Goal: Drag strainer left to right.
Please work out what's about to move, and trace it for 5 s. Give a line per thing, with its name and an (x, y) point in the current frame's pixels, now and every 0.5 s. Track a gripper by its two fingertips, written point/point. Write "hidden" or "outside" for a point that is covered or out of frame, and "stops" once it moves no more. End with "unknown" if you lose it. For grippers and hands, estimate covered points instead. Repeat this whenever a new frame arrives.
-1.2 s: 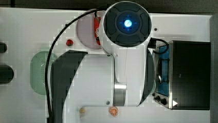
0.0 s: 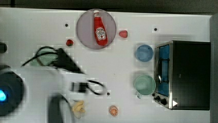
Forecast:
green oval strainer: (46, 73) (46, 73) (46, 73) (46, 73) (47, 74) (53, 71) (63, 72) (73, 73) (84, 74) (97, 74) (110, 73)
gripper: (81, 88)/(66, 70) (46, 90)/(37, 74) (40, 85)/(36, 69) (52, 81)/(52, 67) (60, 80)/(59, 66) (64, 77)/(65, 64) (70, 76)/(71, 63) (81, 83)/(83, 70) (94, 81)/(95, 68) (113, 78)/(114, 65) (128, 81)/(130, 68)

